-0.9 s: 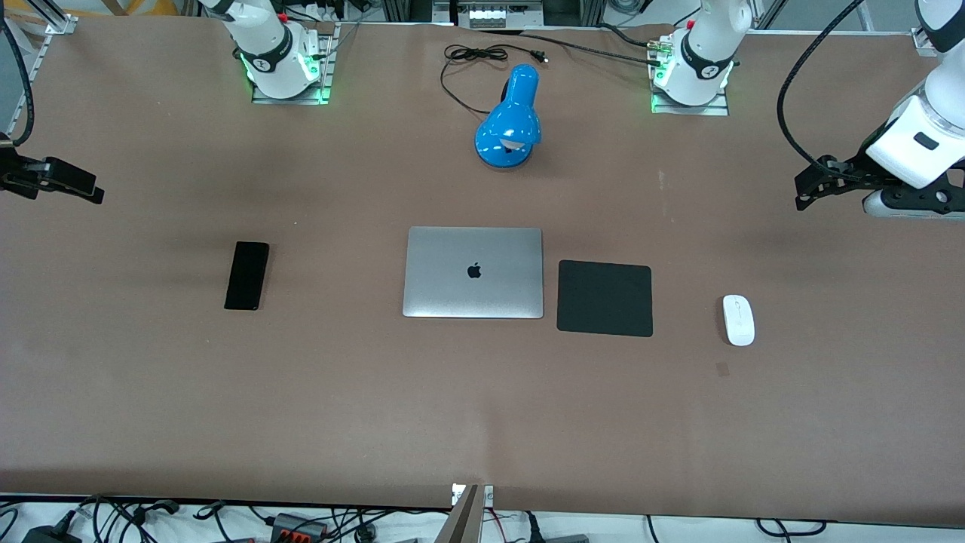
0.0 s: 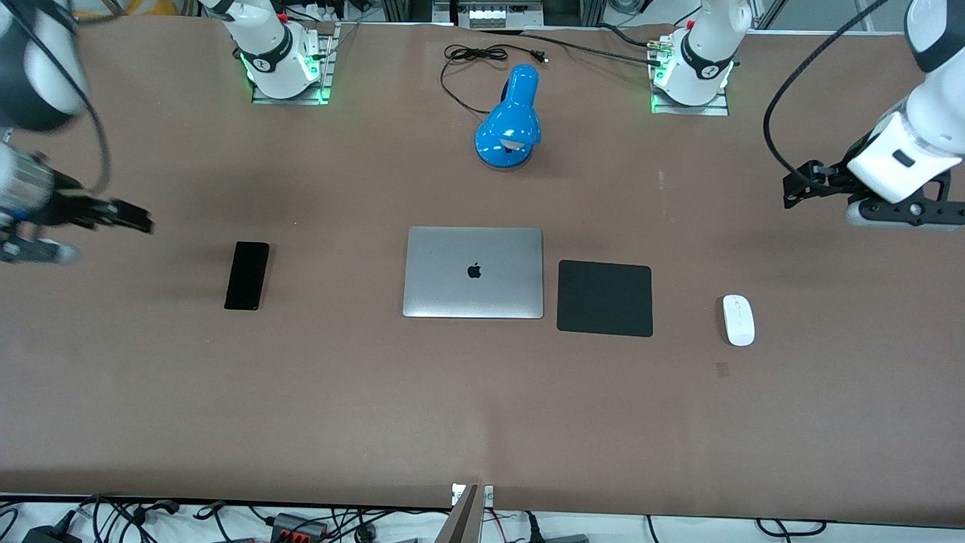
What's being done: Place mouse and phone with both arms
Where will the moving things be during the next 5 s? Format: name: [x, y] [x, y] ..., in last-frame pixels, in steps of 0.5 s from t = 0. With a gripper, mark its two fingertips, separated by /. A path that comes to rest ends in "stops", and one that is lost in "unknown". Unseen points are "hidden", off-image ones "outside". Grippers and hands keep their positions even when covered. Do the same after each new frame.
black smartphone: [247, 276] [247, 276] [247, 276] [247, 276] [247, 276] [248, 276] [274, 280] [333, 276] [363, 274] stops
white computer mouse: [739, 320] [739, 320] [739, 320] [739, 320] [740, 323] [746, 327] [772, 318] hidden hidden hidden hidden
robot's left gripper: [787, 203]/[845, 206] [752, 261]/[801, 264] [731, 324]/[773, 326] [718, 327]/[757, 328] [721, 324]/[746, 324] [730, 330]/[755, 331] [766, 313]/[796, 315] [690, 296]/[722, 297] [591, 297]/[619, 297] [598, 302]/[624, 302] [592, 309]/[620, 308]
robot's right gripper: [97, 225]/[148, 227] [179, 259]/[219, 261] [209, 271]/[247, 272] [224, 271]/[262, 270] [230, 271]/[267, 269] [234, 272]/[264, 269] [261, 278]/[292, 274] [346, 266]/[377, 264] [346, 268]/[381, 267] [252, 272]/[296, 276] [52, 232]/[105, 243]

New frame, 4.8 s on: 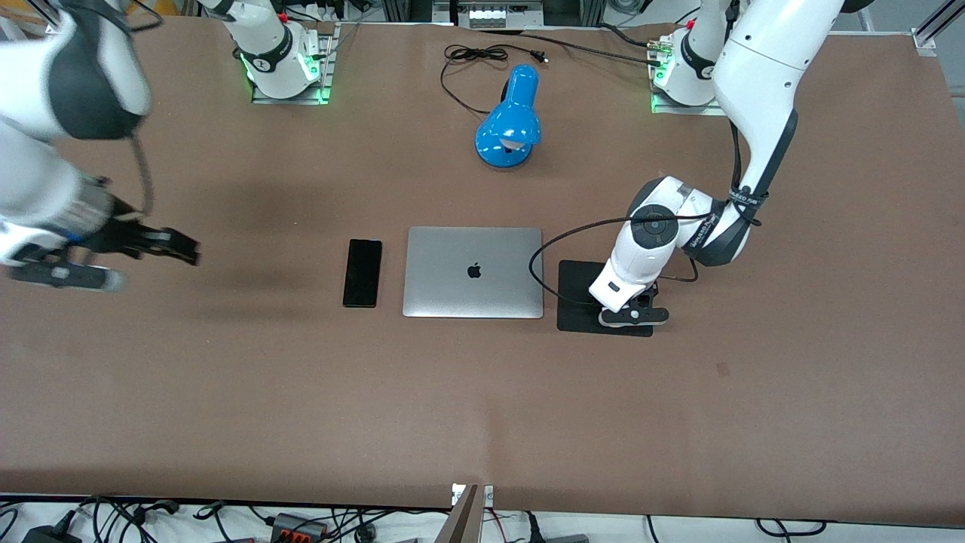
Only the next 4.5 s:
robot's left gripper: [599, 305]/[625, 304] [593, 315]/[633, 314] [681, 302]/[735, 306] [744, 254]/[801, 260] [793, 207]/[855, 208] [786, 201]/[846, 206] stops
robot's right gripper: [143, 254]/[194, 260] [32, 201]/[88, 213] [37, 200]/[96, 204] stops

